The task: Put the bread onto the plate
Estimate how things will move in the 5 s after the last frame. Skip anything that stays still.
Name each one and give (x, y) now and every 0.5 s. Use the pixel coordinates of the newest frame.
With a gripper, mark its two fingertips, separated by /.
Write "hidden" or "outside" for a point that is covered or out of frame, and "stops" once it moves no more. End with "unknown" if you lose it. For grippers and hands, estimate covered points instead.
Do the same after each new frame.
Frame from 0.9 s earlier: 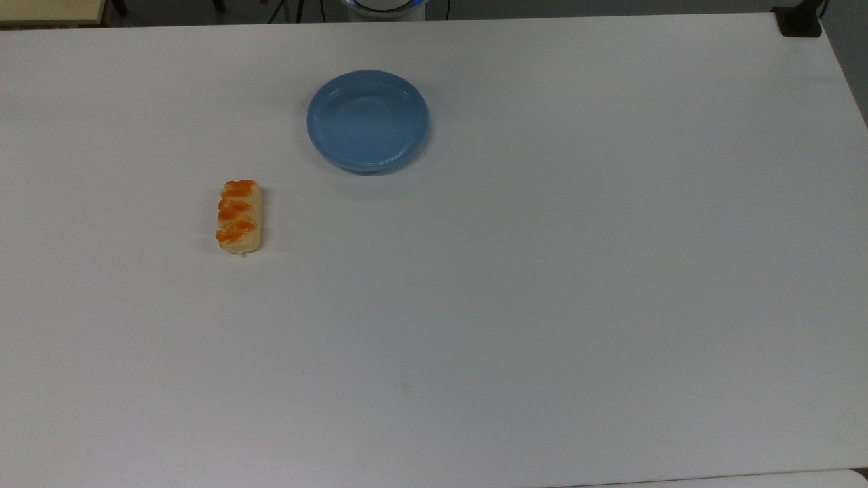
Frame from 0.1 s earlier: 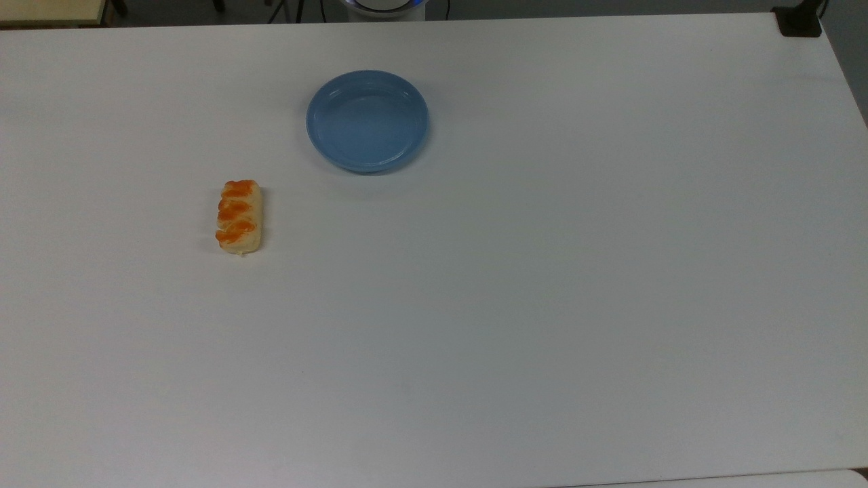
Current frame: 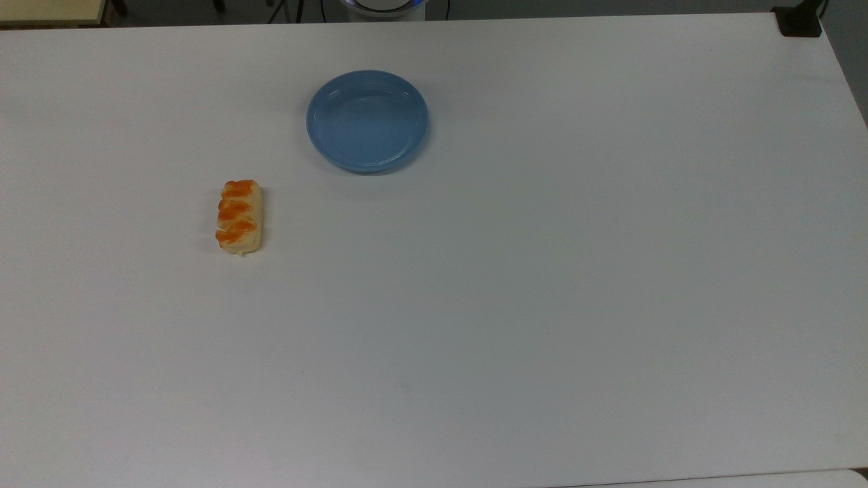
golden bread roll: (239, 217) (239, 217) (239, 217) (239, 217) (239, 217) (239, 217) (239, 217) (239, 217) (237, 214) (245, 169) (298, 98)
black robot gripper: outside outside outside outside (144, 72)/(226, 80) (158, 116)/(236, 123) (182, 174)/(253, 180) (202, 202)/(263, 207) (217, 208)/(258, 212) (234, 160)/(258, 163) (287, 87)/(311, 89)

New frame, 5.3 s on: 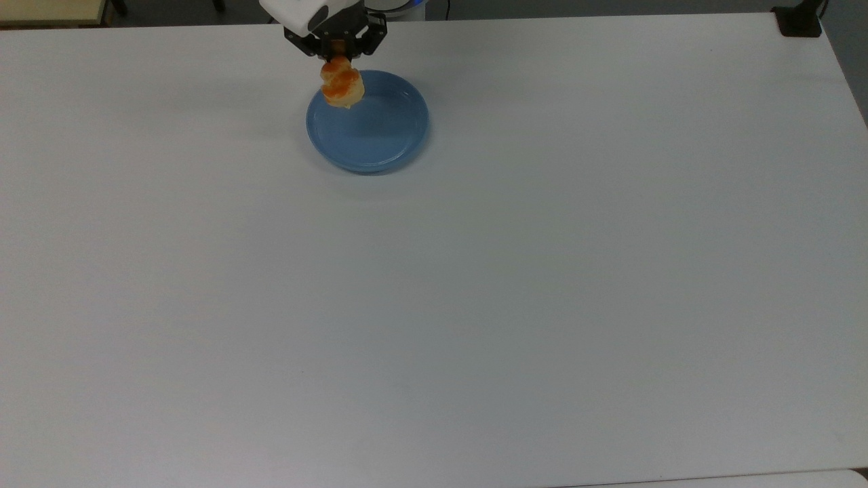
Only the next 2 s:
golden bread roll: (340, 73) (357, 109) (366, 129) stops
black robot gripper: (328, 61)/(351, 62) (348, 100)/(370, 101) (351, 124)/(384, 127) (330, 111)/(391, 115) (262, 59)/(337, 73)

